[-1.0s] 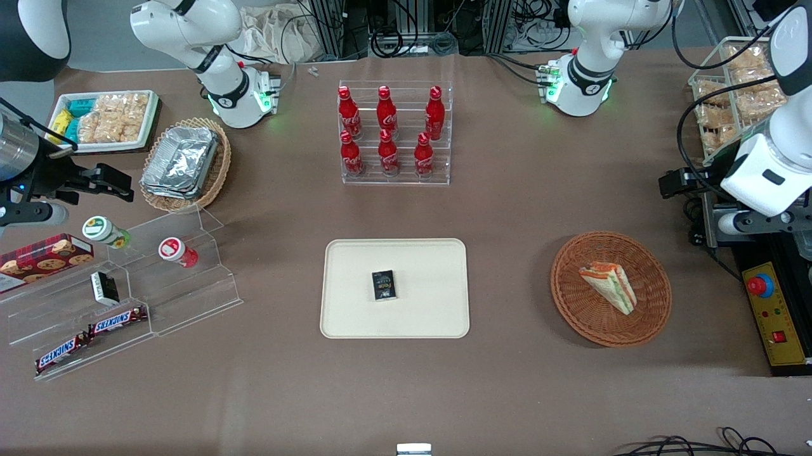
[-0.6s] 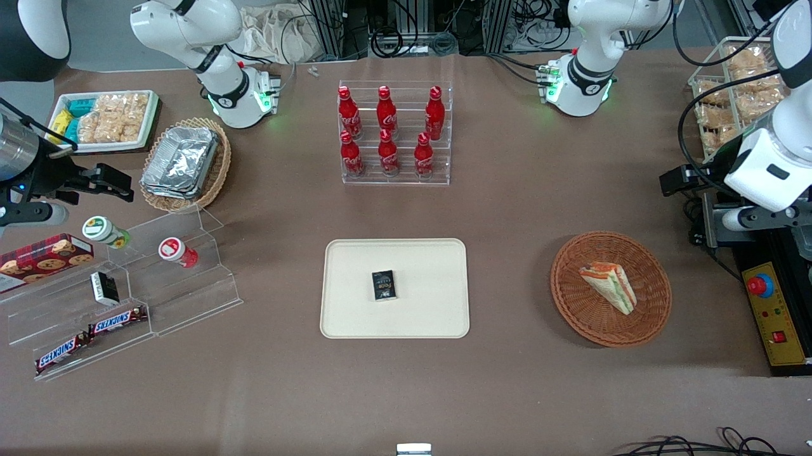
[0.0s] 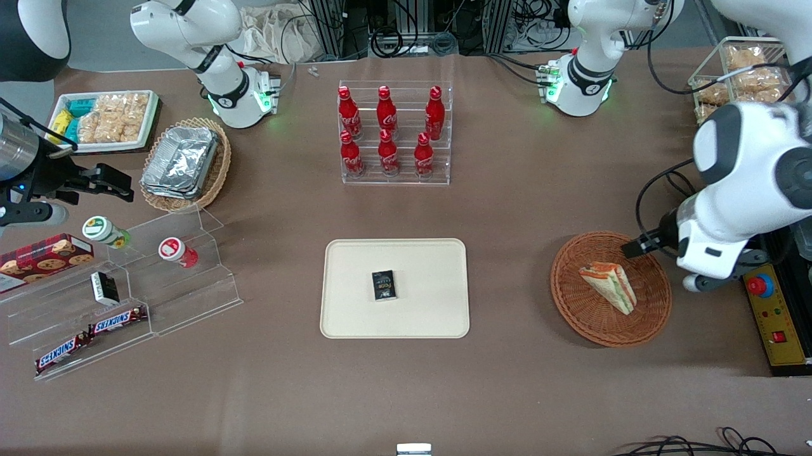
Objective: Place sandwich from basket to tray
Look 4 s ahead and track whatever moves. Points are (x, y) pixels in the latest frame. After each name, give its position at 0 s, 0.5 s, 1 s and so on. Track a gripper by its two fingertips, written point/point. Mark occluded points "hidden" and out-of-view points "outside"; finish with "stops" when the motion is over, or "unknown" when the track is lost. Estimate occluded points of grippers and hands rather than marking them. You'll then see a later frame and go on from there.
wrapped triangular sandwich: (610, 286) (611, 286) (615, 286) (619, 286) (558, 283) (477, 280) (453, 280) stops
right gripper: (679, 279)/(686, 261) (641, 291)/(652, 278) (637, 294)/(647, 282) (632, 298)/(642, 287) (562, 295)/(575, 288) (473, 290)/(488, 289) (463, 287)/(482, 287) (487, 284)/(509, 284) (510, 281)/(536, 281)

